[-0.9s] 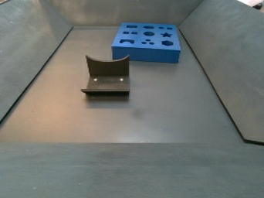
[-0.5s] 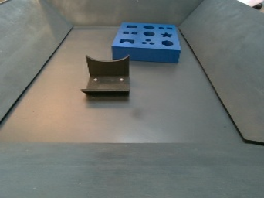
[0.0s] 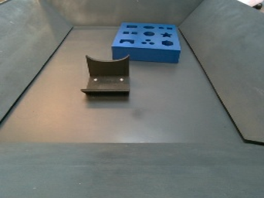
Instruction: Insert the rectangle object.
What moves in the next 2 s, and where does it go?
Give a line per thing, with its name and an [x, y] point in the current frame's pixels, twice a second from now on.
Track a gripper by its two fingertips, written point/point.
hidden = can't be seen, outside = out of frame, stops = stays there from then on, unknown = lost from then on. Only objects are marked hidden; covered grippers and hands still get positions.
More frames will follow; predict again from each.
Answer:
light blue rectangular block: hidden hidden [133, 5] [133, 8] [133, 14]
robot gripper: outside outside [127, 1]/[140, 1] [126, 5]/[140, 5] [126, 10]/[139, 10]

